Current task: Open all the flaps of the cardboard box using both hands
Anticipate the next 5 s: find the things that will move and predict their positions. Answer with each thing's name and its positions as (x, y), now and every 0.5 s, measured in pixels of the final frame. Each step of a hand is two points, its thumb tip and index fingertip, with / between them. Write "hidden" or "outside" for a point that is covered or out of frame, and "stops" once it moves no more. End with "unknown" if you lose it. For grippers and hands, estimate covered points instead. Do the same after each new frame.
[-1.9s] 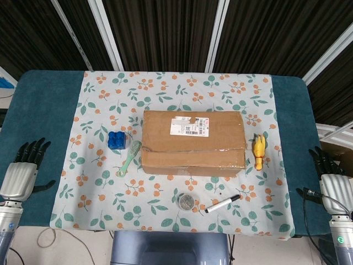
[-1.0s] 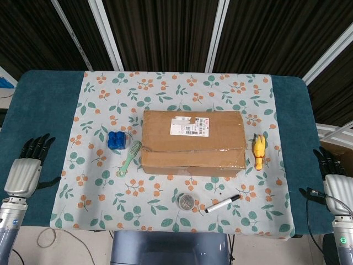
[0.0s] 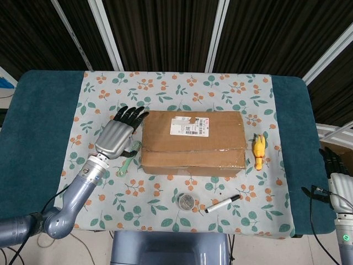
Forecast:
brown cardboard box: (194, 143) (194, 143) (194, 143) (194, 142) (195, 132) (194, 143) stops
left robot hand: (137, 152)/(149, 113) (149, 156)/(164, 118) (157, 146)/(174, 110) (165, 112)/(181, 78) (171, 86)/(189, 51) (172, 87)/(187, 55) (114, 116)/(121, 77) (77, 149)/(76, 110) (69, 163)/(65, 126) stops
right robot hand: (302, 188)/(319, 149) (302, 187)/(320, 149) (303, 187)/(322, 149) (303, 188)/(322, 150) (303, 189)/(323, 151) (304, 189)/(324, 152) (307, 189)/(327, 152) (308, 181)/(328, 142) (296, 143)/(300, 113) (269, 104)/(255, 87) (235, 97)/(221, 87)

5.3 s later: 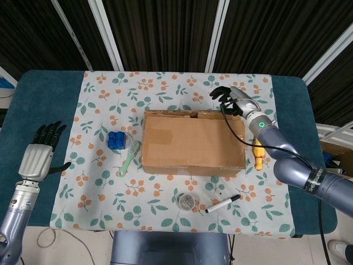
brown cardboard box: (194, 143) (194, 143) (194, 143) (194, 143) (193, 143) (193, 144) (192, 145) (192, 146) (191, 146) (191, 148) (191, 158)
right robot hand: (222, 103)/(210, 95) (218, 111)/(207, 102) (213, 116)/(201, 108) (208, 119)/(195, 111) (203, 121)/(189, 112) (199, 131)/(183, 120) (195, 137)/(178, 127) (195, 142)/(178, 134) (196, 150)/(179, 142) (197, 160)/(181, 152) (199, 173)/(183, 164)

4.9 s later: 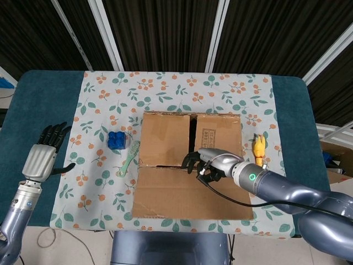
left robot hand: (75, 163)/(72, 126) (75, 164)/(72, 127) (76, 164)/(73, 127) (77, 164)/(75, 127) (101, 154)/(110, 124) (138, 136)/(163, 119) (176, 142)/(199, 136) (185, 149)/(207, 146) (185, 152)/(202, 151) (182, 150)/(199, 147) (174, 145)/(191, 139)
right robot hand: (199, 177)/(182, 168) (202, 156)/(189, 147) (248, 153)/(245, 126) (300, 170)/(311, 134) (314, 175)/(330, 139) (317, 172)/(333, 140) (316, 171)/(332, 139) stops

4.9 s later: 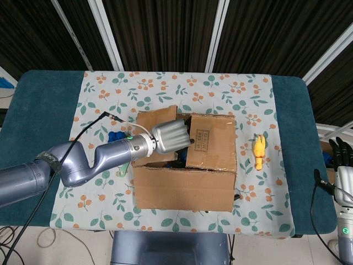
left robot hand: (177, 145)/(194, 141) (163, 142)/(179, 134) (123, 139)/(141, 129) (85, 143)/(104, 128) (71, 154)/(87, 128) (53, 171)/(46, 133) (46, 171)/(34, 134) (49, 172)/(37, 135) (50, 172)/(38, 135) (52, 172)/(40, 135) (53, 172)/(41, 135)
right robot hand: (316, 169)/(329, 139) (315, 169)/(329, 140) (314, 169)/(328, 140) (315, 169)/(327, 140) (315, 167)/(327, 137) (303, 152)/(313, 119) (258, 123)/(249, 95) (204, 132)/(187, 118) (186, 148)/(169, 135) (186, 156)/(172, 145) (195, 156)/(183, 138)

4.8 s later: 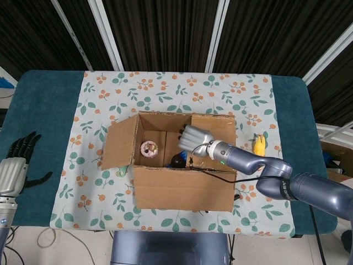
brown cardboard box: (181, 156) (184, 155) (186, 154) (188, 152) (195, 150) (198, 149) (199, 149) (199, 149) (204, 149) (201, 149) (201, 149)
right robot hand: (191, 156)/(179, 139) (200, 156)/(188, 135) (209, 156)/(196, 131) (219, 152)/(206, 126) (231, 147)/(219, 119) (238, 145)/(227, 117) (243, 144)/(231, 114) (254, 142)/(243, 112) (272, 144)/(265, 112) (287, 146)/(280, 121) (293, 155)/(293, 119)

